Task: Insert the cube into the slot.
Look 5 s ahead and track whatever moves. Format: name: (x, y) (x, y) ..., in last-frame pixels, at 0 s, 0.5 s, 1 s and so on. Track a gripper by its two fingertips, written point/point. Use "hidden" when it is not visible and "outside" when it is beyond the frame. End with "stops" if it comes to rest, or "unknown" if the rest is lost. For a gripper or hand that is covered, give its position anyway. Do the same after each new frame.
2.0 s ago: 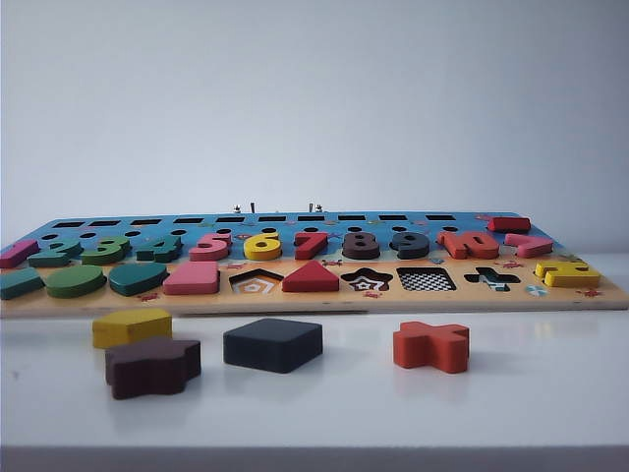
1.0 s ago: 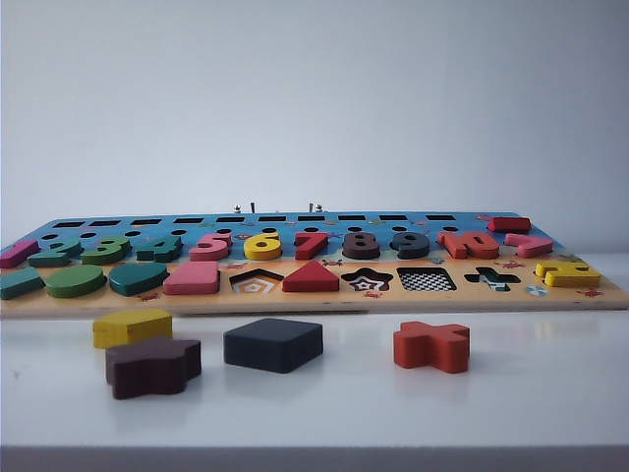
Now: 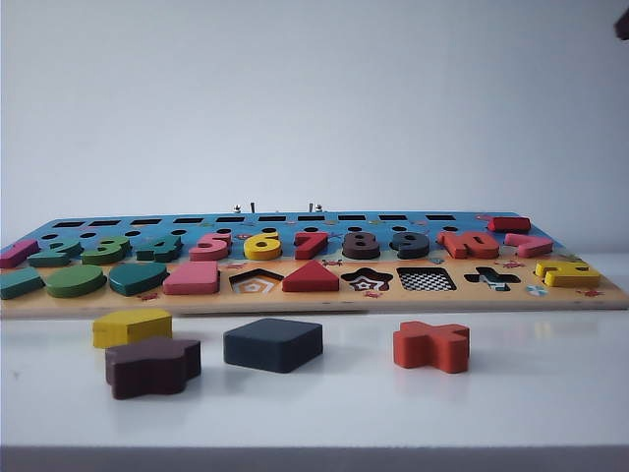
dark blue square block: (273, 344) (273, 344) (273, 344) (273, 344) (273, 344) (273, 344) (272, 343) (276, 338) (285, 242) (373, 218) (421, 223)
robot's left gripper: outside (14, 43)/(14, 43) (26, 4)/(26, 4) outside outside outside outside outside outside outside outside
robot's right gripper: (627, 39)/(627, 39) (421, 9)/(467, 68) (347, 159)/(413, 197) (263, 244)/(346, 244) (235, 311)/(325, 288) (219, 362)/(305, 327) (232, 389)/(304, 350) (245, 378)/(285, 357) (250, 284)/(286, 276) (384, 225)/(398, 216) (414, 236)/(412, 218)

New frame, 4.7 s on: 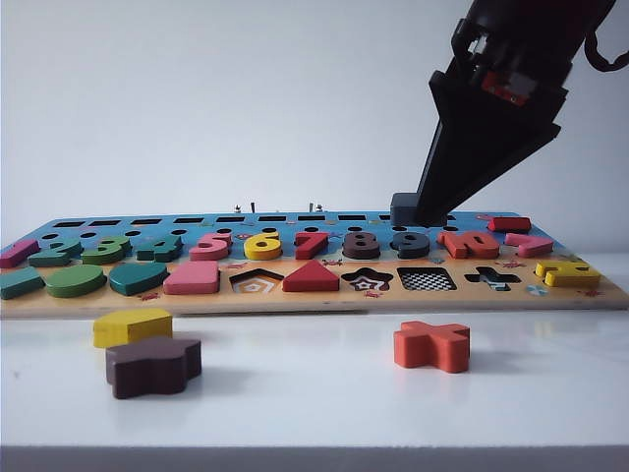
dark blue square block: (418, 209) (424, 235) (428, 251) (429, 254) (426, 263) stops
robot's right gripper: (411, 235)/(415, 221) (423, 263)/(418, 242) (430, 282)/(422, 259) (431, 282)/(422, 259) (427, 292)/(418, 268) stops

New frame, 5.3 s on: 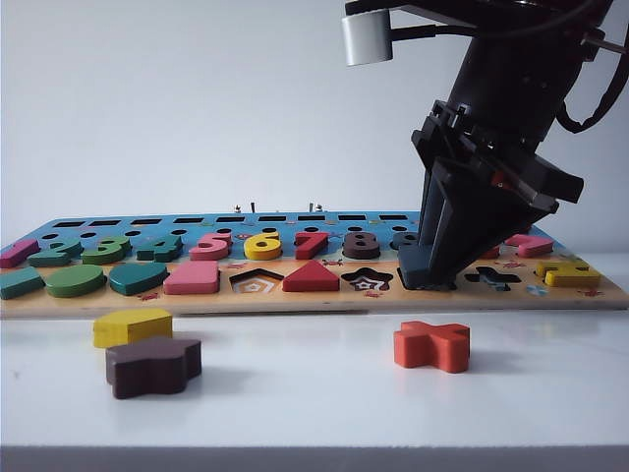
robot's left gripper: outside outside outside outside outside outside (37, 31)/(37, 31) outside outside outside outside
robot's right gripper: (426, 295)/(418, 272) (426, 296)/(418, 271) (426, 298)/(418, 269) (414, 184)/(429, 173) (434, 71)/(435, 71) (535, 91)/(536, 91) outside outside outside outside outside

